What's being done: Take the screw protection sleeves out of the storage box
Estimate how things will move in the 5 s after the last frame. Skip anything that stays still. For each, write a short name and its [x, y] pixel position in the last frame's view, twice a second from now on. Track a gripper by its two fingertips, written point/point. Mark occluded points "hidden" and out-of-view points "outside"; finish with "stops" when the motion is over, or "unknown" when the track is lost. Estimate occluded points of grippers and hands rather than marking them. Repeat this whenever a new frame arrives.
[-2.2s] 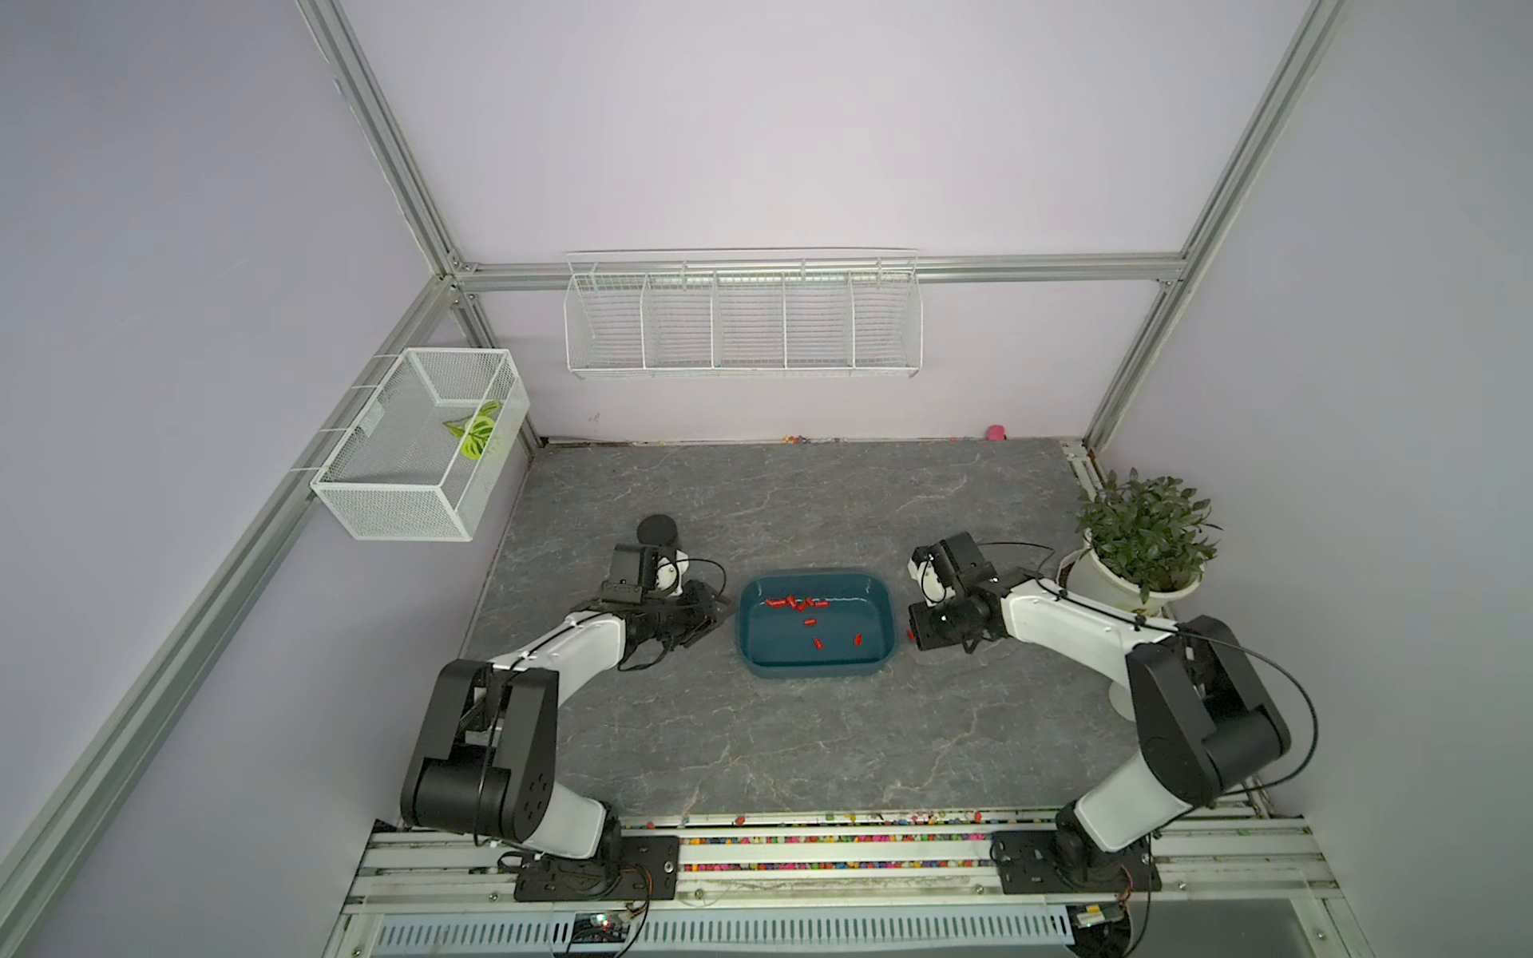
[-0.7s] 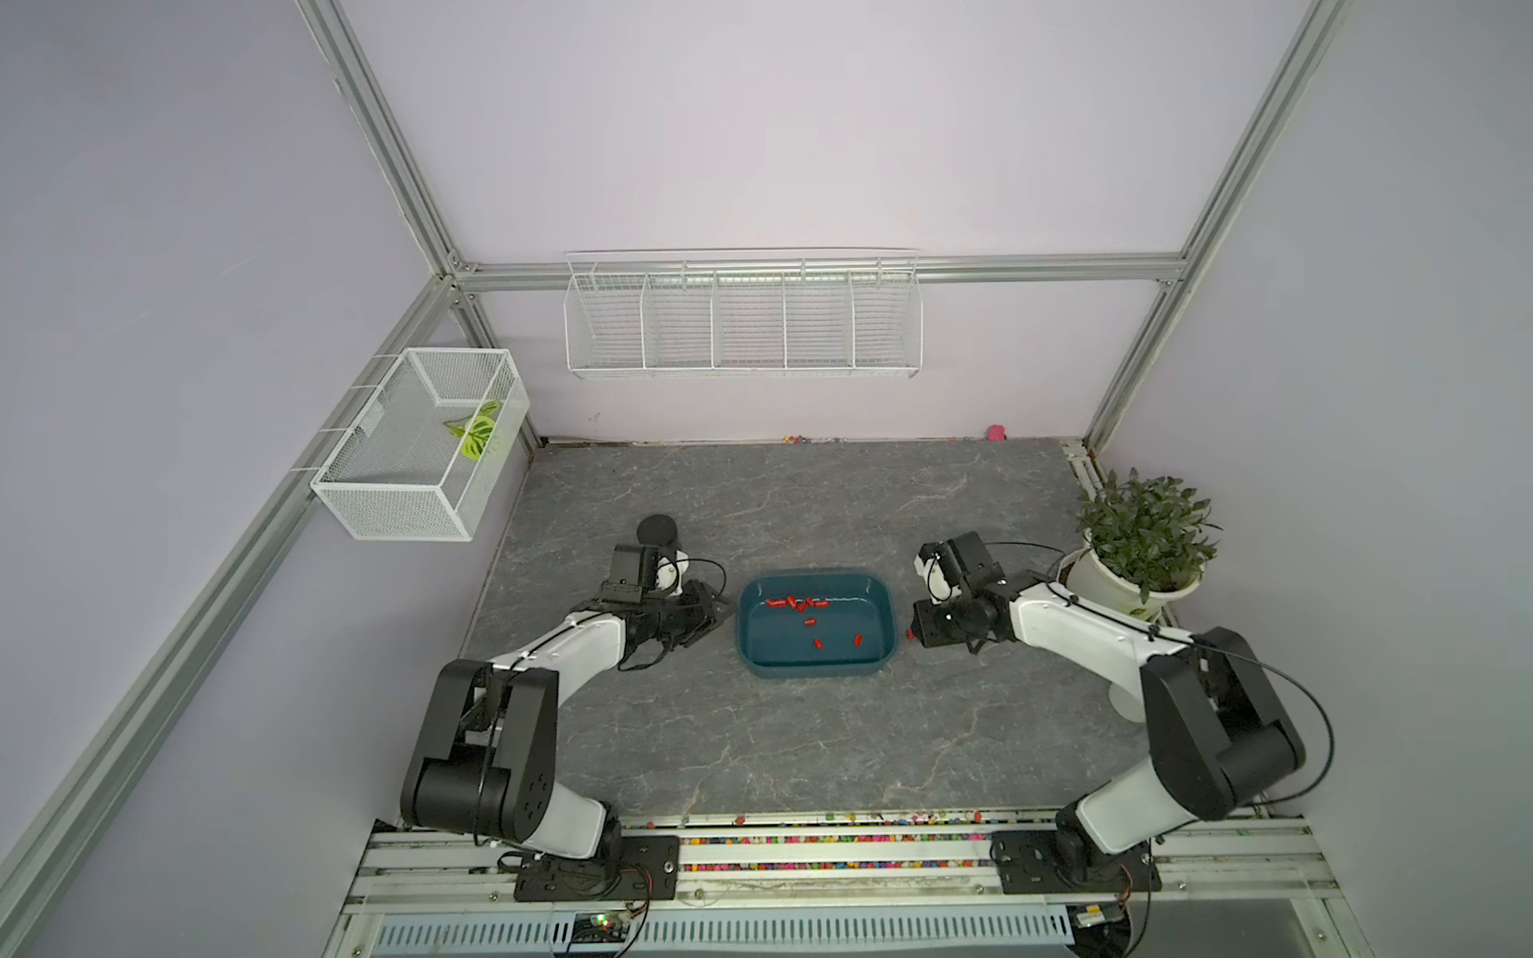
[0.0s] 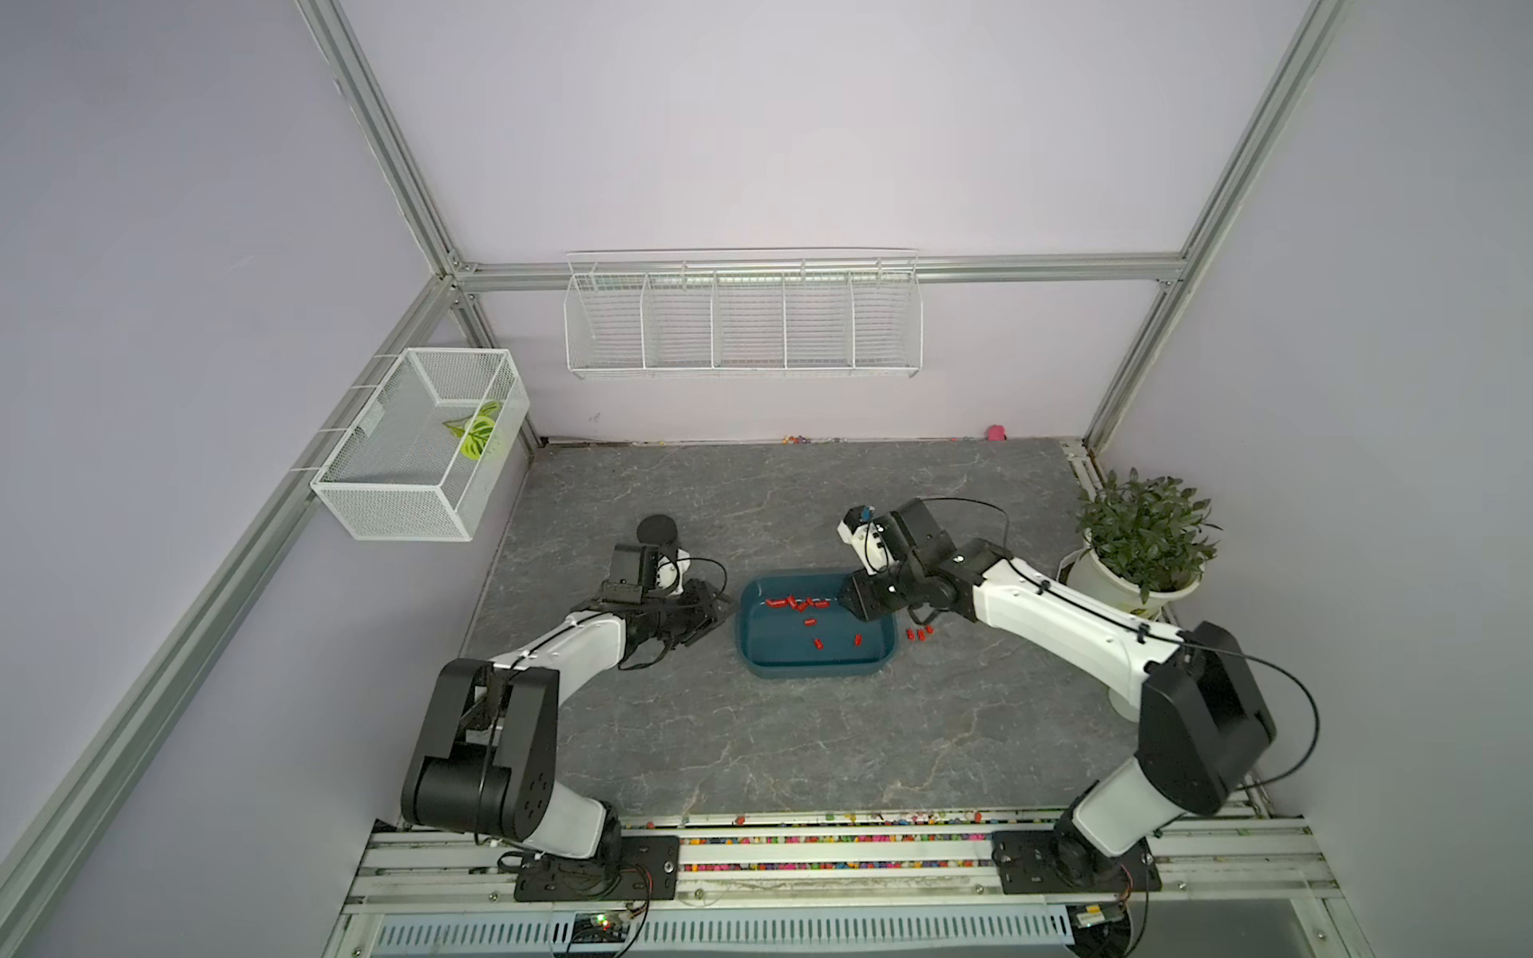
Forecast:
robot's right gripper: [838, 601]/[854, 595] [805, 625]/[821, 617] [807, 631]/[824, 624] [805, 630]/[822, 623] [802, 628]/[818, 622] [801, 628]/[815, 623] [803, 627]/[811, 624] [811, 626]/[816, 624] [836, 603]/[842, 602] [913, 609]/[919, 608] [929, 646]/[936, 646]

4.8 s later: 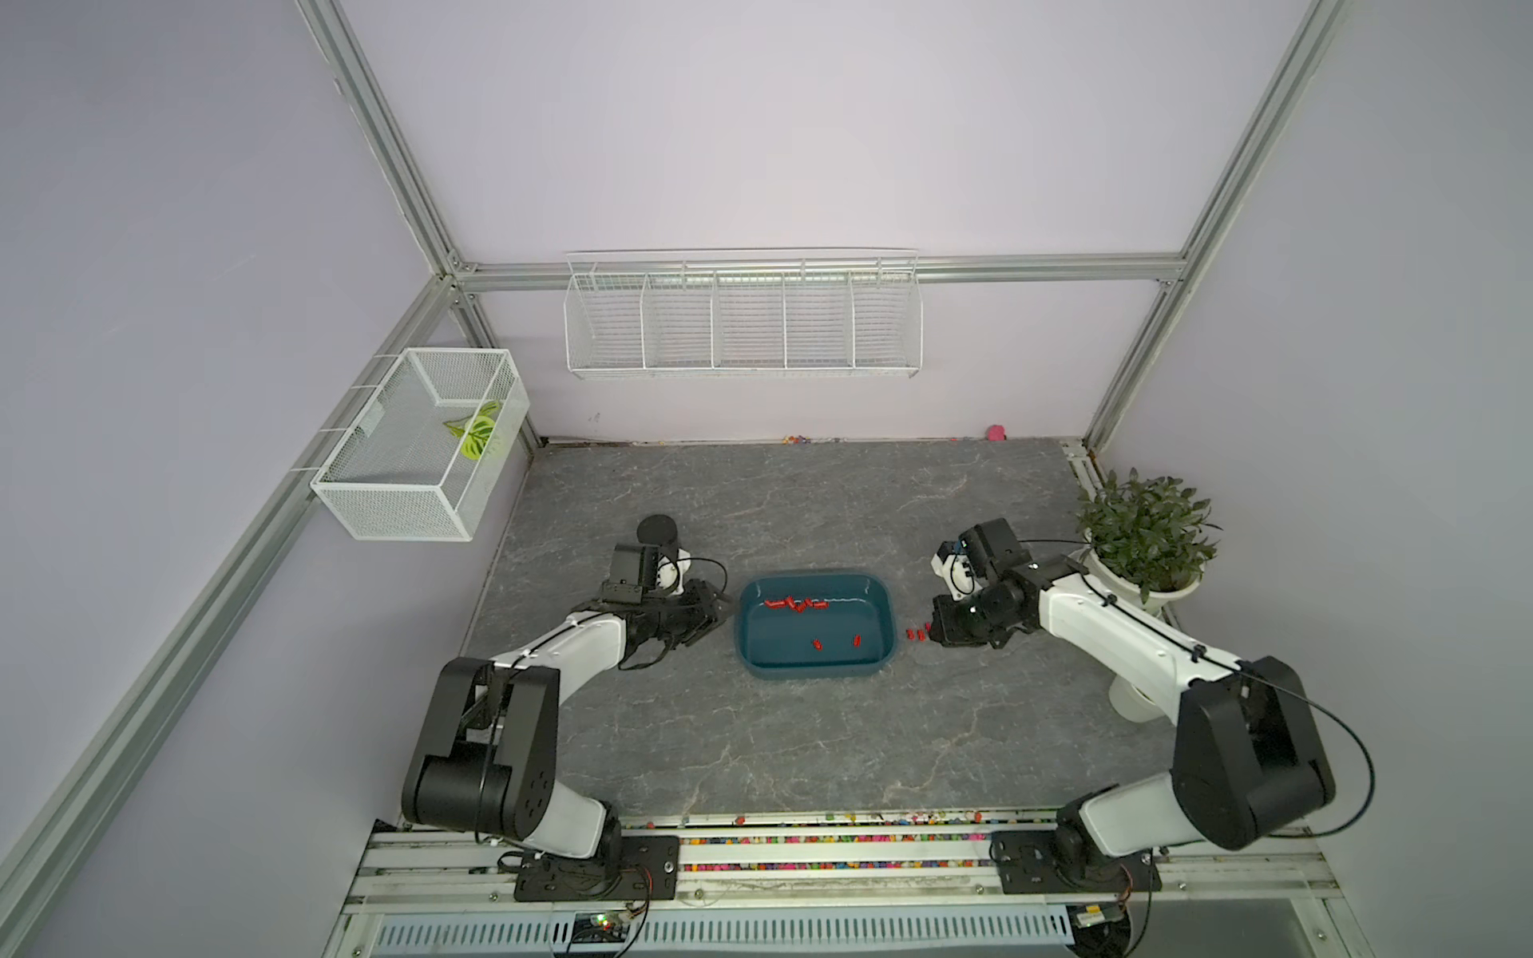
robot's right gripper: [930, 636]/[937, 636] [924, 649]/[931, 649] [922, 650]/[930, 650] [922, 651]/[937, 651] [928, 641]/[945, 641] [877, 598]/[895, 594] [801, 602]/[815, 597] [791, 601]/[801, 596] [784, 603]/[797, 598] stops

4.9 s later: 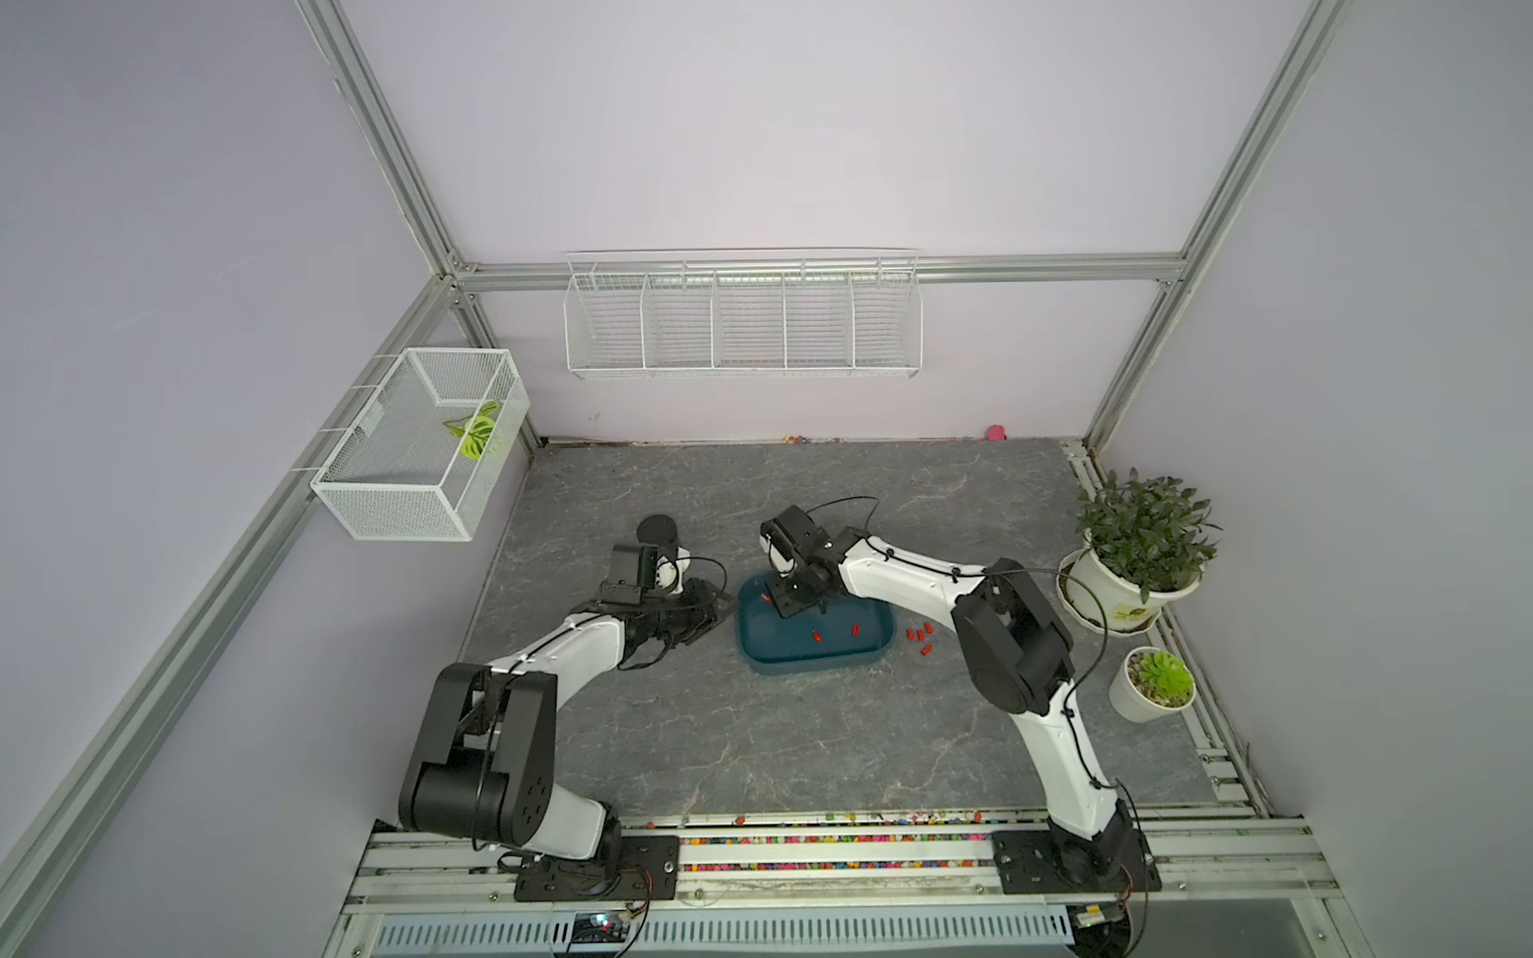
robot's right gripper: [782, 600]/[787, 598] [792, 603]/[796, 601] [803, 582]/[807, 580] [854, 587]/[859, 585] [922, 622]/[928, 621] [935, 643]/[942, 643] [931, 650]/[939, 649] [932, 647]/[939, 646] stops

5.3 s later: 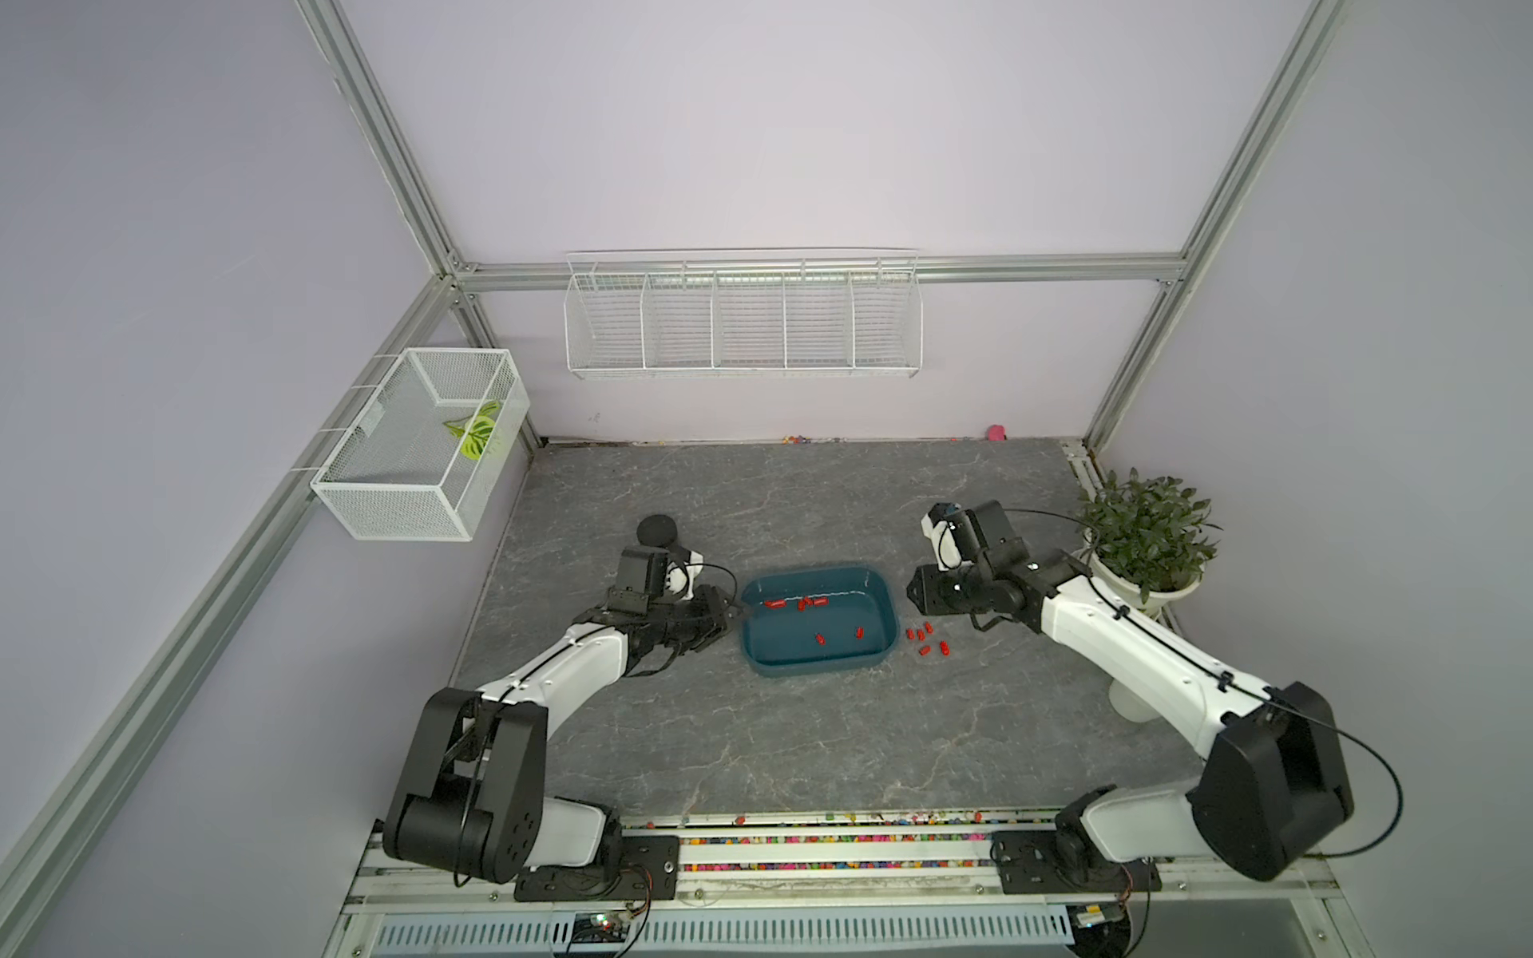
robot's right gripper: [907, 594]/[925, 593] [816, 594]/[833, 588] [778, 606]/[793, 599] [771, 602]/[788, 595] [771, 604]/[788, 597] [767, 603]/[780, 598] [774, 604]/[778, 602] [786, 604]/[790, 602] [776, 619]/[783, 616] stops

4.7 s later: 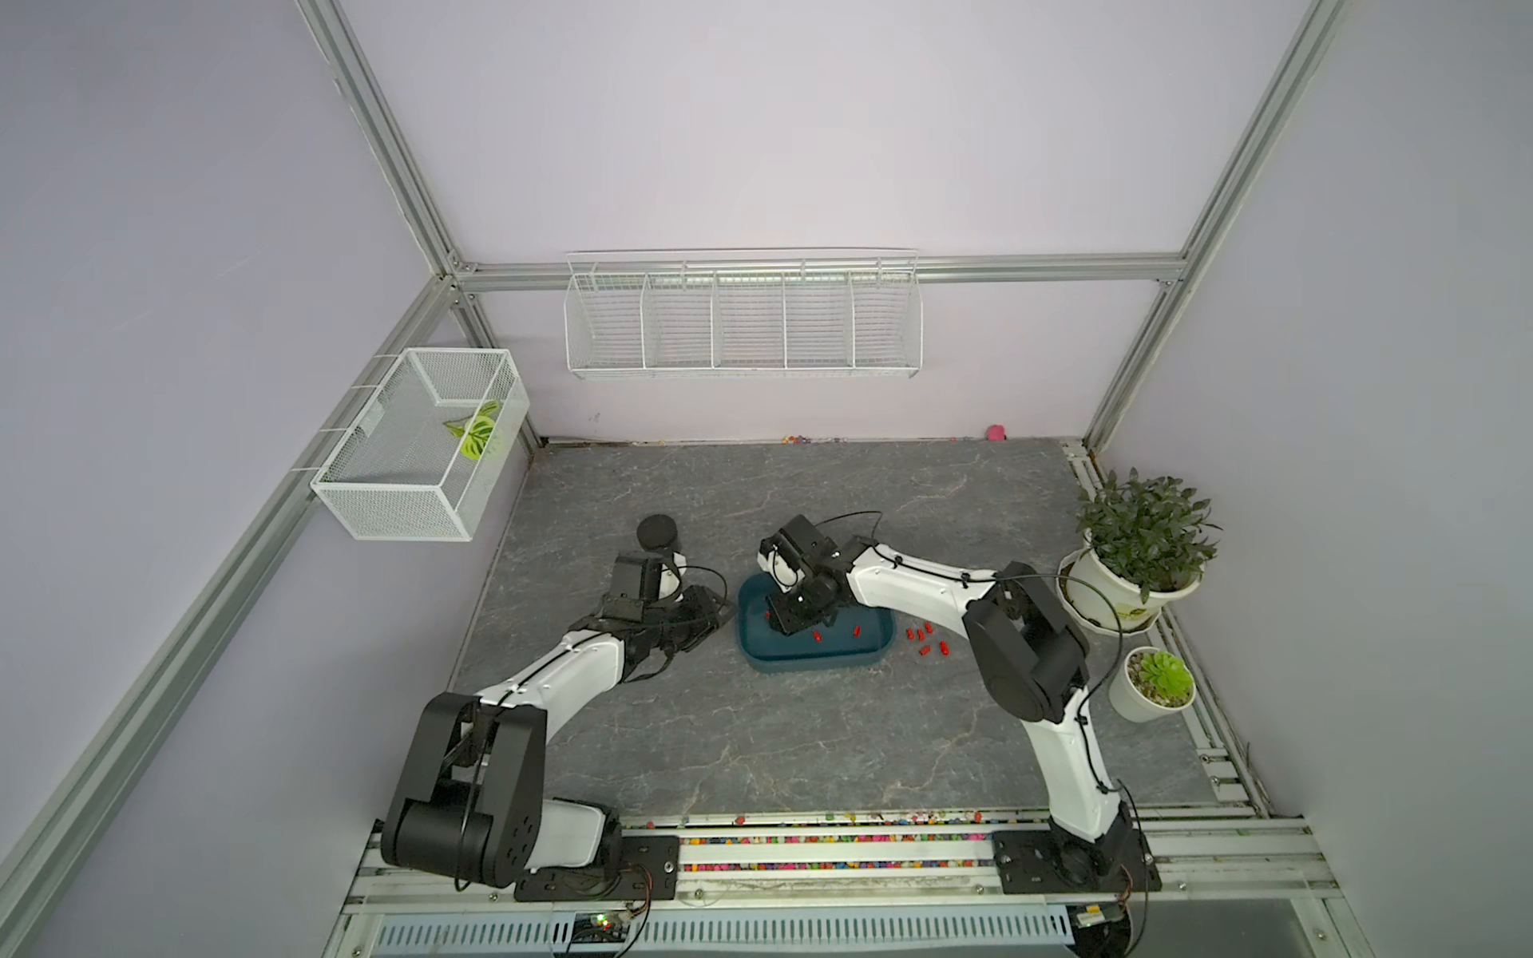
robot's right gripper: [772, 626]/[784, 621] [776, 627]/[781, 625] [795, 595]/[804, 593] [794, 608]/[807, 605] [776, 617]/[790, 613] [768, 611]/[783, 606] [767, 607]/[782, 603] [764, 602]/[777, 599] [768, 599]/[772, 598] [780, 603]/[783, 602] [807, 582]/[810, 581]

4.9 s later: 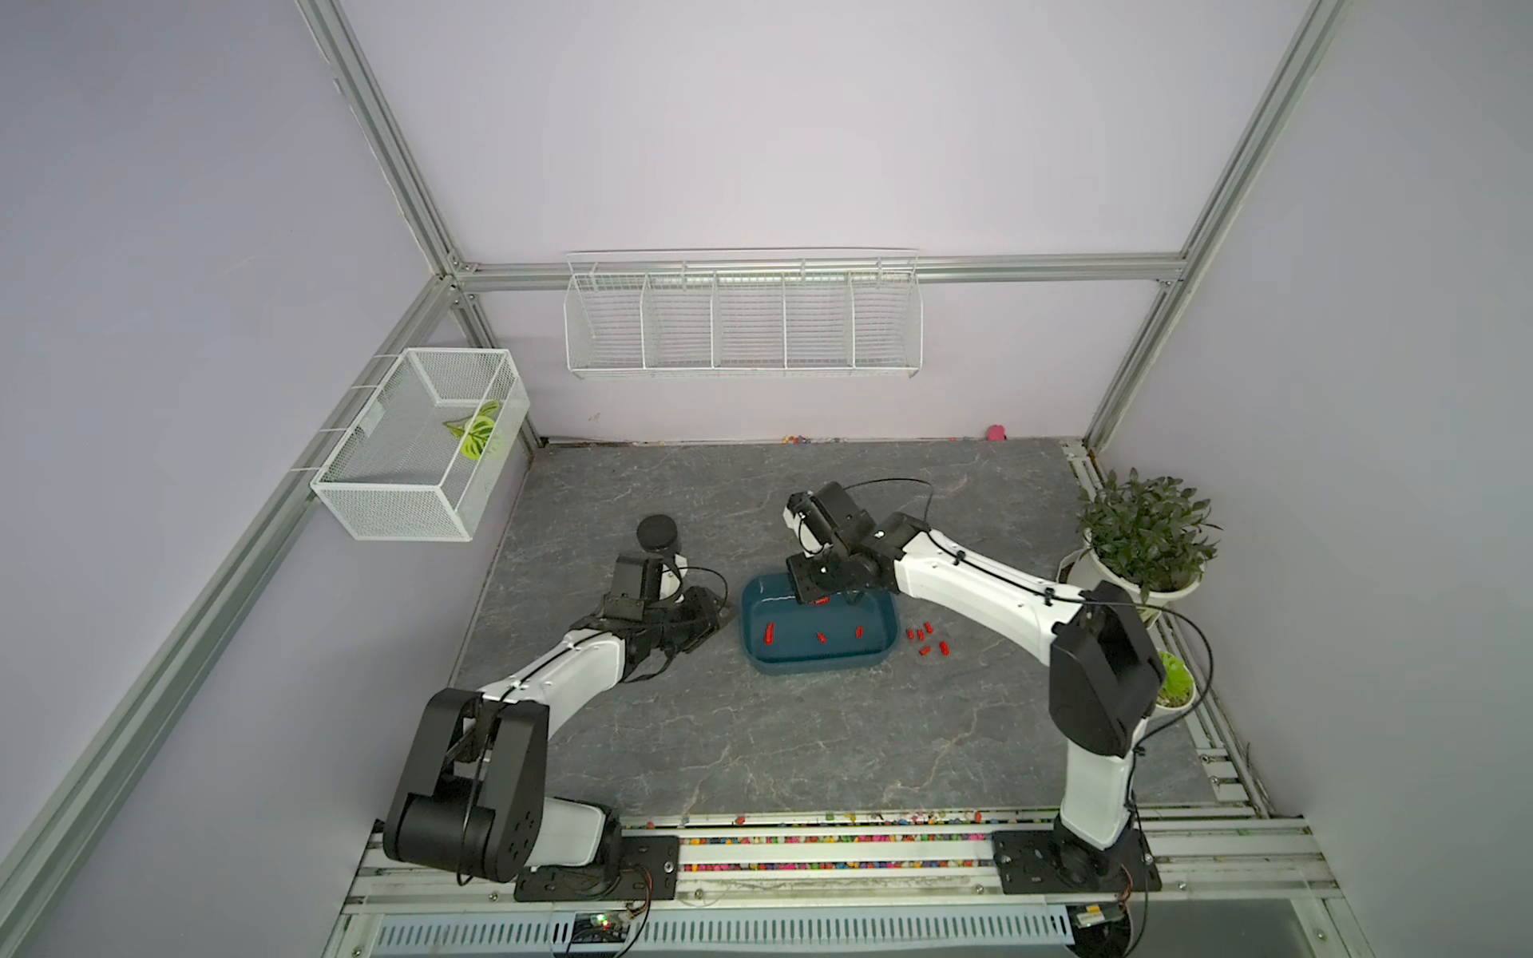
robot's right gripper: [795, 583]/[798, 582] [877, 606]/[881, 605] [933, 635]/[937, 635] [948, 636]/[954, 636] [943, 632]/[949, 632] [939, 630]/[947, 630] [935, 627]/[951, 628] [921, 586]/[938, 586] [833, 578]/[848, 575] [793, 604]/[805, 599] [798, 592]/[812, 587]

